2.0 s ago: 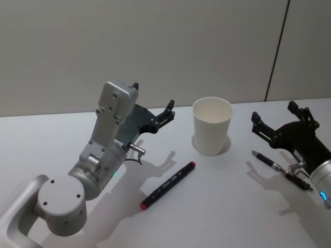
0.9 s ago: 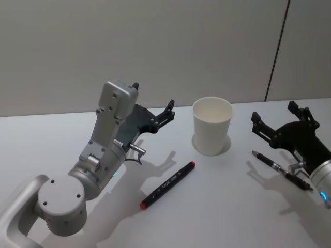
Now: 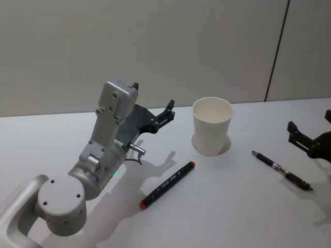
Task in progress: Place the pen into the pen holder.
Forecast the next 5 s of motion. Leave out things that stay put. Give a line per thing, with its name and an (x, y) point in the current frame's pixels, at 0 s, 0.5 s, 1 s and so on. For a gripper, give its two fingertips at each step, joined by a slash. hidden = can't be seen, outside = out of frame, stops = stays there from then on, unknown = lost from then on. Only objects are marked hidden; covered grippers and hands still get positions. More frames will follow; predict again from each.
robot's right gripper: (290, 124)/(327, 112) (293, 134)/(329, 122) (281, 148)/(315, 134) (269, 163)/(300, 148) (264, 169)/(295, 155) (262, 169)/(293, 157) (261, 168)/(292, 157) (260, 163)/(291, 152) (260, 161)/(291, 150) (260, 165)/(292, 154) (263, 166)/(289, 156)

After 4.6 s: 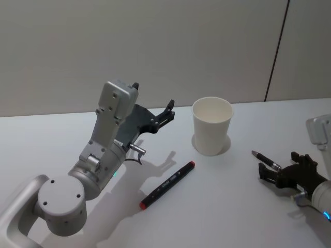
black ballpoint pen: (282, 171) (282, 171) (283, 167) (283, 164) (284, 151) (284, 122) (276, 92) (253, 69) (231, 52) (214, 60) (207, 72)
robot's right gripper: (261, 166)/(292, 155) (264, 165)/(288, 157) (272, 163)/(281, 160) (275, 162)/(280, 161) (278, 147)/(282, 145) (282, 116)/(287, 114) (279, 80)/(284, 78) (253, 46)/(258, 45) (228, 46)/(233, 44) (210, 56)/(214, 54) (203, 67)/(208, 65)

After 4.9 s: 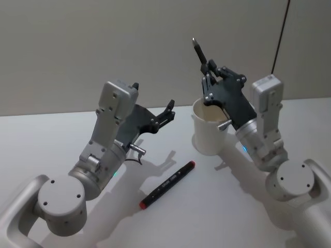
black ballpoint pen: (207, 68) (206, 85) (205, 103) (204, 116) stops
robot's left gripper: (137, 87)/(170, 104) (137, 87)/(170, 104) (137, 87)/(170, 104) (137, 87)/(170, 104) (137, 87)/(170, 104) (137, 87)/(170, 104) (137, 87)/(170, 104) (137, 87)/(170, 104) (137, 87)/(170, 104) (142, 87)/(175, 105) (146, 101)/(178, 120)
robot's right gripper: (204, 65)/(209, 63) (201, 72)/(207, 69) (193, 77)/(212, 67) (190, 80)/(222, 62) (213, 69)/(247, 54) (232, 69)/(269, 56) (243, 80)/(280, 69) (253, 100)/(288, 89) (255, 114)/(290, 103) stops

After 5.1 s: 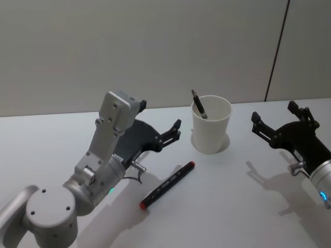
robot's left gripper: (145, 105)/(177, 124) (145, 126)/(176, 146) (148, 145)/(178, 167) (150, 163)/(179, 188) (155, 170)/(182, 195) (157, 173)/(184, 196) (156, 174)/(183, 195) (155, 176)/(182, 197) (155, 178)/(181, 198) (158, 180)/(179, 196) (163, 185)/(171, 192)

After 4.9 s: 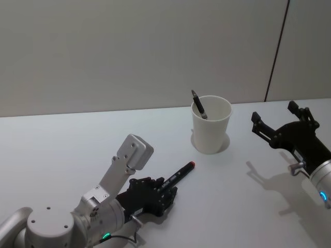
black marker with red ends: (168, 185) (167, 180) (165, 175) (164, 150) (173, 127) (190, 116) (203, 113) (209, 110) (206, 110) (203, 109) (201, 109)
robot's left gripper: (162, 184)/(173, 192) (164, 186)/(169, 190) (163, 175)/(168, 179) (159, 150)/(165, 154) (168, 126)/(174, 130) (194, 116)/(200, 120) (209, 112)/(215, 117) (204, 112)/(210, 116) (200, 111)/(206, 115) stops
robot's right gripper: (254, 115)/(290, 104) (254, 115)/(290, 104) (254, 115)/(290, 104) (254, 115)/(290, 104) (254, 115)/(290, 104) (254, 115)/(290, 104) (254, 115)/(290, 104) (254, 115)/(290, 104) (254, 115)/(290, 104) (251, 113)/(285, 101) (247, 111)/(277, 102)

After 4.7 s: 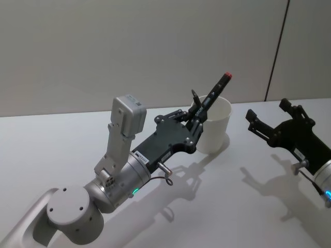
robot's right gripper: (249, 113)/(282, 101) (247, 108)/(274, 102) (243, 97)/(262, 99) (227, 94)/(240, 98) (217, 99)/(229, 101) (209, 99)/(220, 100) (198, 97)/(209, 98) (195, 97)/(205, 98) (197, 97)/(207, 99) (198, 93)/(208, 96) (198, 91)/(207, 94)

